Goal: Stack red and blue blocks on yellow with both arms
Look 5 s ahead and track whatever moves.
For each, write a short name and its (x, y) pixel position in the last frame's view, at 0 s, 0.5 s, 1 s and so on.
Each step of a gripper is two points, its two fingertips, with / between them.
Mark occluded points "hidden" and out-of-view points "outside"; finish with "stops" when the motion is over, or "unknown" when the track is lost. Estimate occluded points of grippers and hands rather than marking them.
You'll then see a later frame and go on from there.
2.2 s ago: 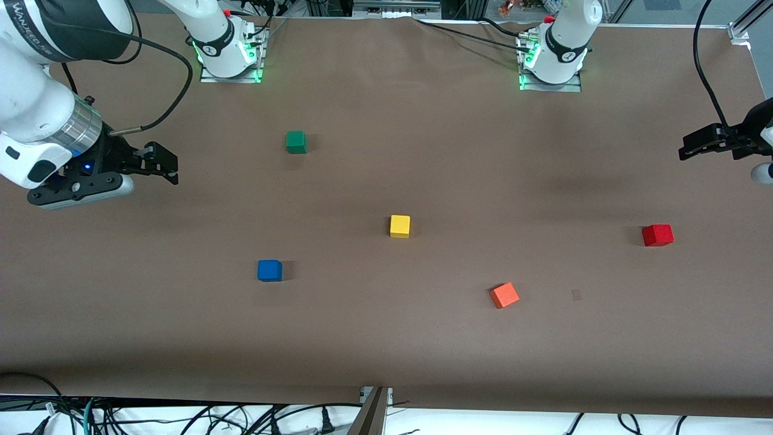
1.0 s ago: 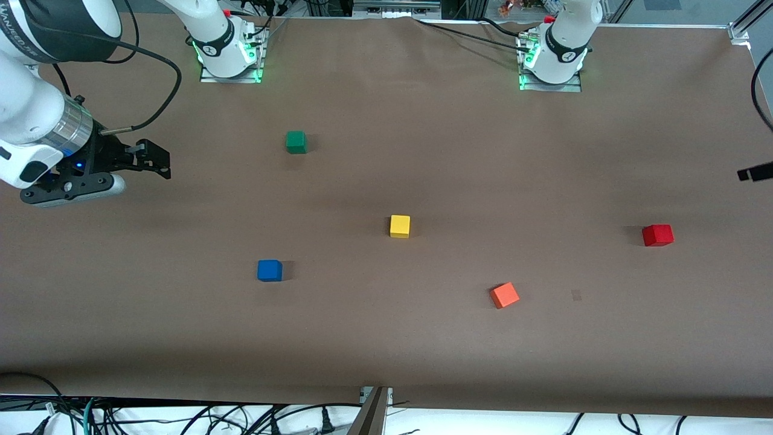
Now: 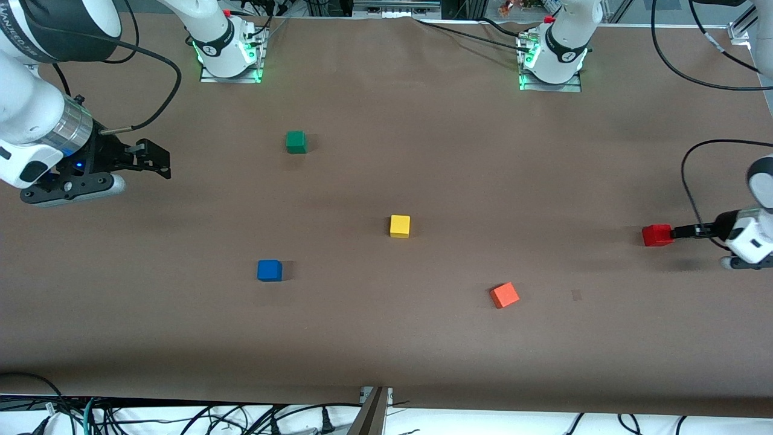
red block: (657, 236) (659, 236) (661, 236) (663, 237) (581, 240) (498, 244) hidden (417, 228) (407, 222) stops
robot's left gripper: (673, 235)/(703, 233) (650, 232)/(679, 231) (642, 231)/(666, 230) (650, 230)/(669, 231) (582, 239)/(601, 239) (483, 236)/(503, 234) (423, 231)/(443, 230) (401, 222)/(421, 221) (392, 216)/(410, 217) (392, 218)/(415, 219) (395, 230)/(429, 230)

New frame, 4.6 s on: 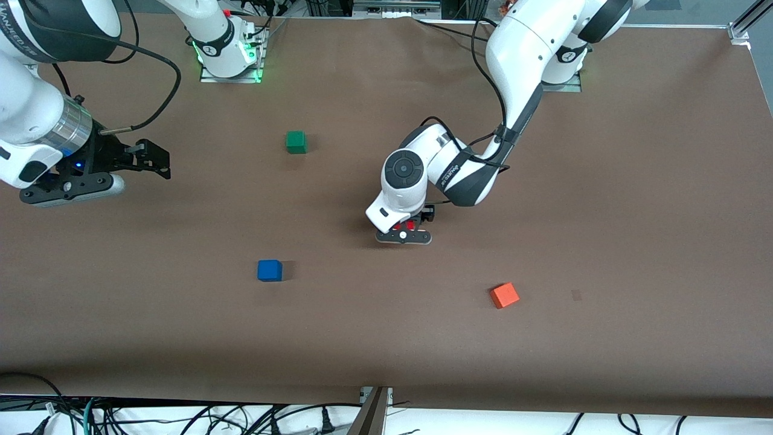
robot's left gripper: (392, 219)/(418, 220) (403, 236)/(438, 235) (516, 268)/(558, 264) (639, 252)/(687, 246) (686, 184)/(738, 174) (671, 172)/(719, 163) stops
robot's right gripper: (121, 184)/(167, 175) (121, 184)/(167, 175) (121, 184)/(167, 175) (121, 184)/(167, 175) (121, 184)/(168, 175) (133, 183)/(180, 172) (156, 205)/(201, 194) (216, 249)/(253, 238) (245, 272)/(278, 263) (259, 275)/(289, 268) (268, 275)/(286, 271)

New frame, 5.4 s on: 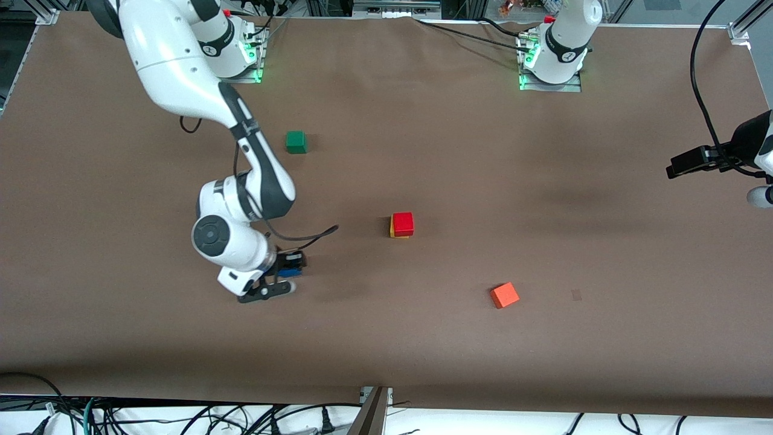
blue block: (289, 267) (336, 240) (384, 212) (398, 209) stops
robot's left gripper: (670, 173)/(717, 166) (670, 173)/(717, 167) (670, 174)/(718, 167) (671, 174)/(718, 167) (674, 174)/(721, 167) (674, 174)/(721, 167) (675, 174)/(722, 167) (677, 174)/(724, 166) (677, 174)/(724, 166) (677, 174)/(724, 166) (685, 174)/(730, 166)
robot's right gripper: (280, 271)/(298, 266) (325, 230)/(346, 228) (383, 204)/(404, 203) (387, 206)/(407, 205) (391, 213)/(412, 212) (390, 218)/(411, 217) (391, 219)/(411, 218) (386, 219)/(418, 218) (374, 216)/(411, 215) (297, 209)/(338, 213) (216, 179)/(259, 180)

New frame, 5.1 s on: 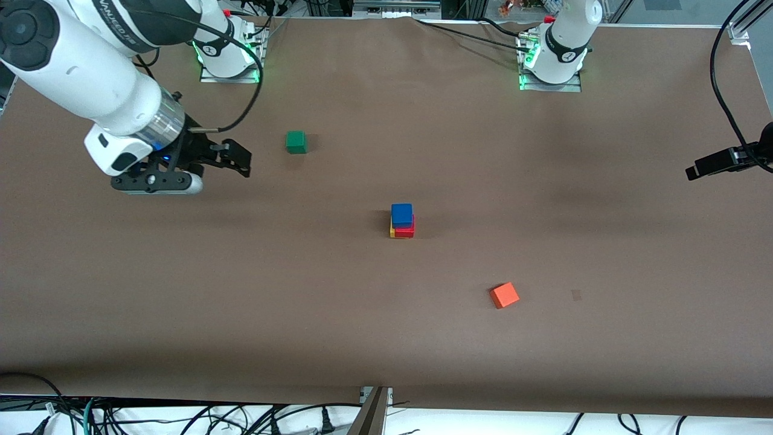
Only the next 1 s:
robot's right gripper: (205, 173)/(247, 173) (177, 179)/(220, 174) (156, 180)/(202, 173)

